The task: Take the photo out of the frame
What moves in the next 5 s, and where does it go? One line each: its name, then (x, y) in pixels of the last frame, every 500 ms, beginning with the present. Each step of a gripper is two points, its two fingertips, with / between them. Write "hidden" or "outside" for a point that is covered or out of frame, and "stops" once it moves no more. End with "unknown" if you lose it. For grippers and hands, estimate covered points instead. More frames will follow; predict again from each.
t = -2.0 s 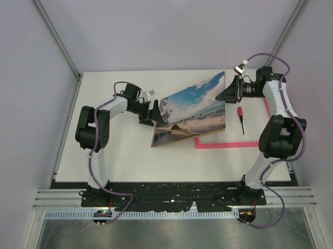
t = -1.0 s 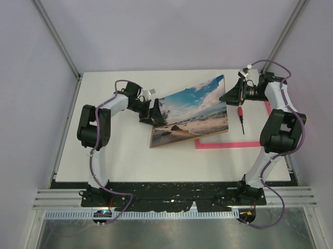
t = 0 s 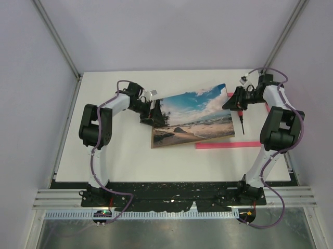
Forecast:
beach photo: (191, 116) (189, 115) (189, 114) (188, 114) (185, 114) (184, 116) (183, 118) (183, 119) (183, 120) stops
brown backing board: (191, 117) (189, 116) (189, 115) (188, 115) (185, 115) (184, 117) (183, 119) (183, 120) (183, 121) stops
robot's right gripper: (222, 107)/(224, 109) (216, 104)/(218, 107) (208, 109)/(214, 111) (209, 110)/(216, 111) (206, 112)/(215, 112) (206, 116)/(215, 115) (205, 118)/(214, 118) (205, 119)/(216, 118) (206, 121)/(217, 121) (206, 122)/(217, 122) (207, 124)/(219, 123)

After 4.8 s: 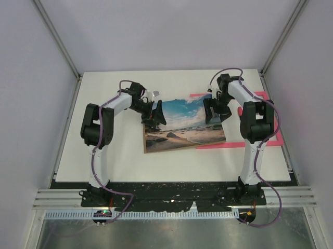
robot's right gripper: (207, 123)/(219, 123) (206, 124)/(218, 124) (206, 123)/(219, 123) (206, 122)/(219, 122) (206, 121)/(219, 121) (206, 125)/(219, 124) (206, 123)/(219, 122) (207, 126)/(220, 125) (212, 136)/(224, 136) stops

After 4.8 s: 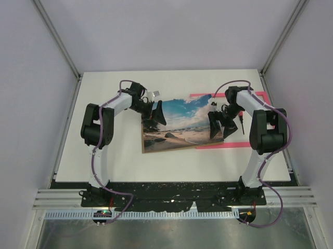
robot's left gripper: (157, 126)/(166, 124) (157, 126)/(166, 124) (157, 126)/(166, 124) (157, 126)/(166, 124) (149, 123)/(160, 121) (138, 122)/(152, 121) (137, 121)/(151, 121) (145, 122)/(157, 120) (147, 123)/(158, 120) stops
robot's right gripper: (211, 138)/(223, 138) (211, 136)/(222, 137) (210, 133)/(219, 137) (214, 131)/(224, 133) (214, 125)/(225, 127) (213, 122)/(224, 124) (213, 122)/(224, 124) (212, 123)/(223, 125) (213, 123)/(224, 125) stops

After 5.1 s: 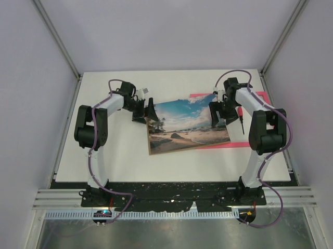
beach photo: (186, 122) (185, 122) (182, 119) (179, 114) (178, 112) (179, 111) (181, 112) (183, 112) (184, 113) (186, 110) (187, 108)
brown backing board: (186, 123) (185, 123) (182, 120) (179, 115) (178, 112) (180, 112) (182, 112) (184, 113) (185, 114) (187, 110) (187, 108)
robot's left gripper: (147, 123)/(159, 120) (147, 123)/(159, 120) (145, 122)/(156, 119) (141, 120)/(153, 117) (149, 122)/(160, 119) (150, 122)/(161, 119) (150, 123)/(160, 120) (150, 123)/(160, 120) (150, 123)/(160, 119) (145, 119)/(155, 116) (148, 122)/(159, 119)
robot's right gripper: (212, 126)/(225, 125) (212, 128)/(225, 127) (212, 119)/(220, 122) (203, 105)/(208, 105) (190, 109)/(193, 108) (196, 107)/(198, 107) (210, 106)/(211, 106) (207, 106)/(208, 107) (204, 110)/(205, 110) (207, 106)/(208, 106) (208, 105)/(208, 105)

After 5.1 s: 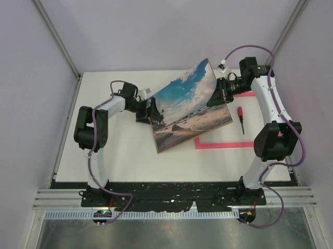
beach photo: (187, 108) (185, 112) (187, 112) (190, 114) (192, 115) (193, 116) (192, 121) (191, 123) stops
brown backing board: (187, 108) (185, 112) (186, 112) (188, 114) (189, 117) (189, 119) (189, 121) stops
robot's left gripper: (150, 123)/(161, 119) (153, 123)/(163, 120) (153, 123)/(162, 119) (155, 120)/(161, 116) (159, 113)/(160, 108) (161, 115)/(162, 110) (159, 118)/(163, 113) (159, 119)/(164, 115) (159, 120)/(164, 115) (159, 120)/(164, 115) (156, 122)/(161, 117)
robot's right gripper: (207, 105)/(207, 105) (201, 105)/(206, 106) (201, 106)/(207, 106) (209, 108)/(215, 109) (214, 110)/(219, 112) (217, 110)/(223, 112) (224, 109)/(229, 111) (227, 111)/(227, 111) (235, 113)/(236, 113) (234, 117)/(235, 117) (234, 116)/(235, 117)

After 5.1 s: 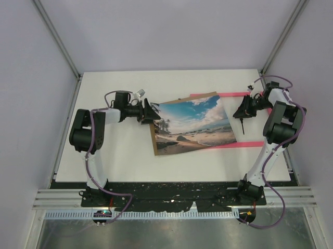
beach photo: (191, 125) (191, 124) (184, 125) (180, 126) (177, 127) (174, 128) (171, 128) (170, 128) (163, 127) (156, 126) (149, 127)
brown backing board: (189, 122) (189, 122) (189, 122) (189, 122) (196, 120) (209, 118) (221, 118) (224, 117) (228, 121) (231, 124) (231, 125)
pink picture frame: (234, 119) (234, 119) (234, 119) (234, 119) (234, 119) (238, 120) (243, 122) (243, 122) (245, 122) stops
robot's left gripper: (156, 121)/(160, 117) (157, 119)/(157, 119) (149, 121)/(149, 121) (145, 122)/(145, 122) (143, 122)/(143, 122) (139, 121)/(139, 121) (137, 120)/(137, 120) (136, 119)/(136, 119) (132, 118)/(132, 118) (122, 119)/(122, 119) (116, 119)/(117, 119)
robot's right gripper: (234, 116)/(235, 117) (233, 116)/(234, 117) (229, 115)/(235, 118) (221, 120)/(224, 123) (224, 118)/(225, 119) (249, 118)/(250, 119) (254, 119)/(254, 120) (259, 117)/(259, 118) (269, 121)/(270, 121) (272, 126)/(281, 128) (271, 108)/(284, 107)

